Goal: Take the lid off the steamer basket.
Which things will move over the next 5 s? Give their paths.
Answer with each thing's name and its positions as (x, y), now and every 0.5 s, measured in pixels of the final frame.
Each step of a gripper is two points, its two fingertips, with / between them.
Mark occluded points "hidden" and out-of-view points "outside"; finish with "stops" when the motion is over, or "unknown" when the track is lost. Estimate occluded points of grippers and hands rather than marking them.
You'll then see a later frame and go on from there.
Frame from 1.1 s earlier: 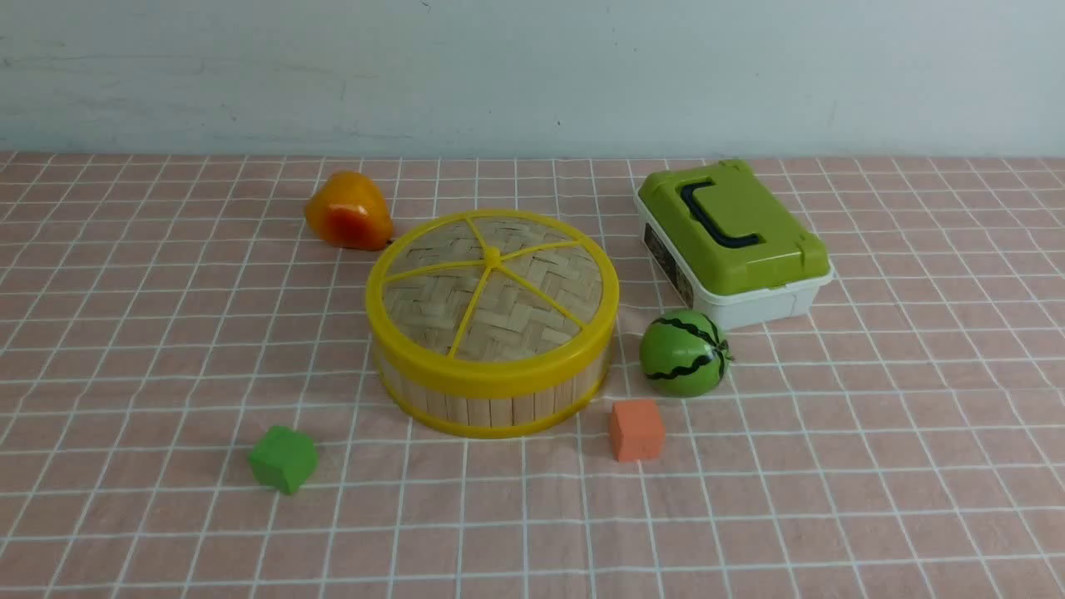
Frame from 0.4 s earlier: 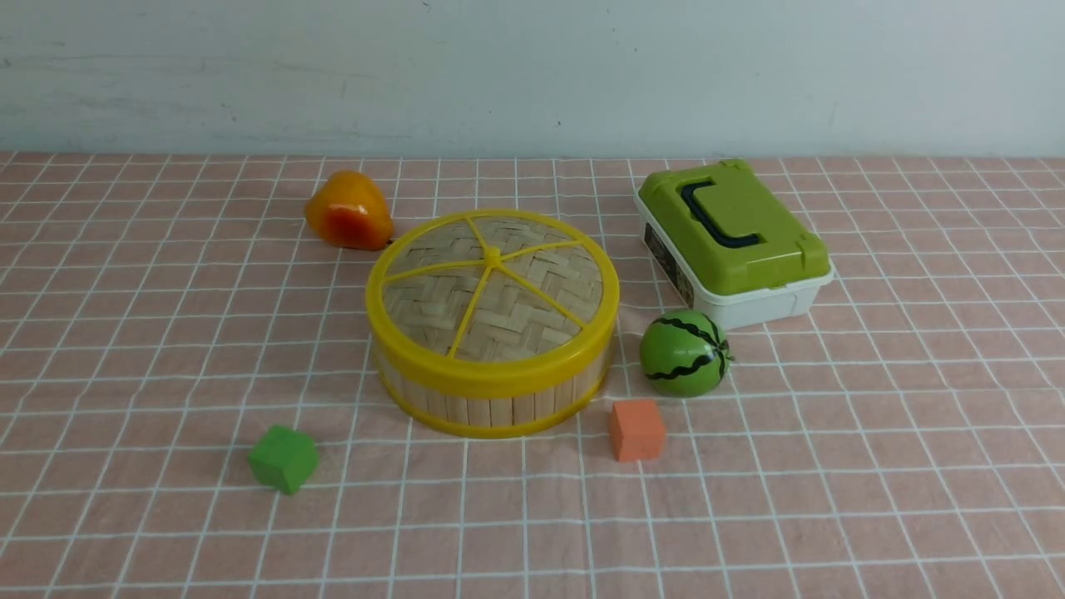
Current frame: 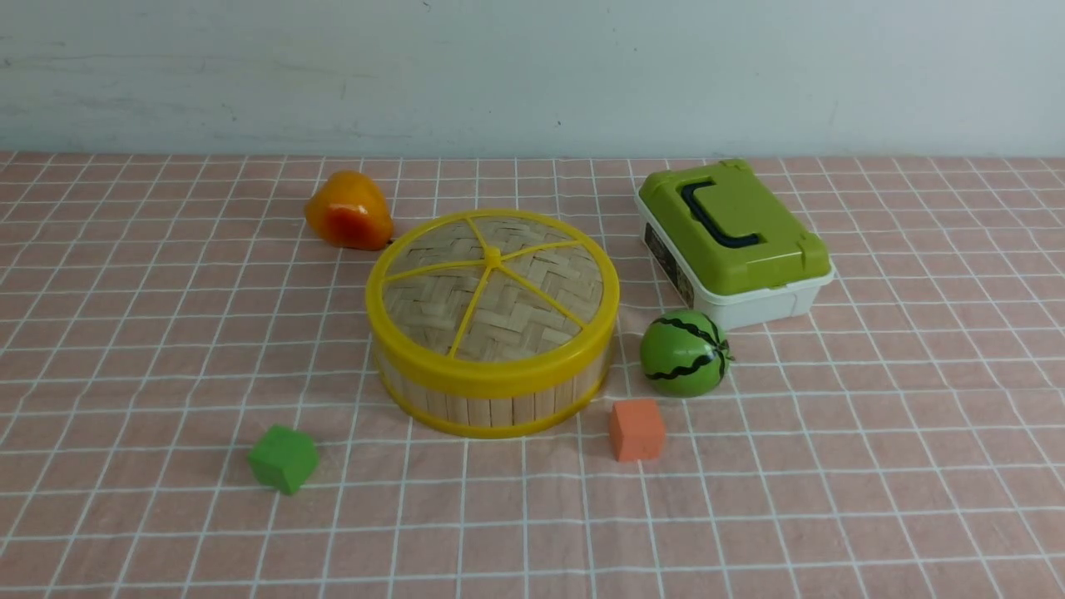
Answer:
yellow-rimmed woven steamer lid: (493, 298) (493, 298) (493, 298) (493, 298) (493, 298) (493, 298) (493, 298) (493, 298) (493, 298) (384, 164) (281, 198)
robot's left gripper: outside outside outside outside (128, 345)/(139, 339) (339, 242)/(349, 239) (452, 217)/(485, 226) (479, 224)/(525, 243) (484, 253)/(503, 262) (453, 160)/(467, 165) (166, 179)/(183, 180)

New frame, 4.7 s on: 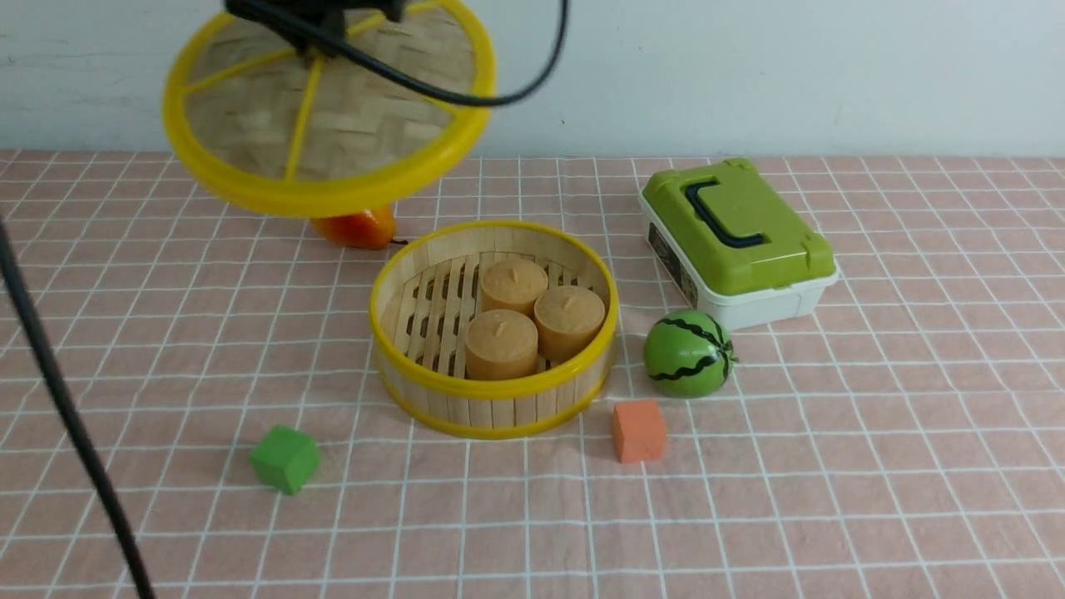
yellow-rimmed woven steamer lid: (330, 96) (239, 286) (241, 341) stops
robot's left gripper: (308, 41)/(326, 46) (193, 265)/(208, 265) (193, 287)/(232, 285) outside outside outside outside outside outside stops

